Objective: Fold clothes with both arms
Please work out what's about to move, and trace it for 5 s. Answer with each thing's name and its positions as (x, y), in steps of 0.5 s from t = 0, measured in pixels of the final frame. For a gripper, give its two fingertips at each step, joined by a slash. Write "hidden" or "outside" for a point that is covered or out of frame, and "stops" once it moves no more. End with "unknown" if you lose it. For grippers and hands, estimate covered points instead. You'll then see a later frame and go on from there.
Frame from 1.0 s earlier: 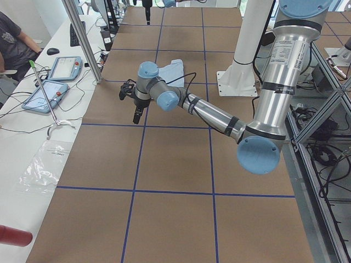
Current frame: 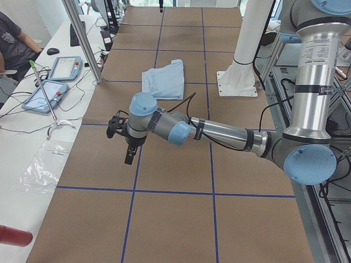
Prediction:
robot's left gripper: (129, 163)/(135, 146) (138, 181)/(144, 163) (143, 190)/(150, 172) (147, 194)/(154, 175) stops
robot's right gripper: (162, 13)/(162, 8) (167, 13)/(168, 8) (168, 10)/(170, 6) (173, 7)/(174, 3) (176, 7)/(178, 3) (177, 5)/(179, 1) stops

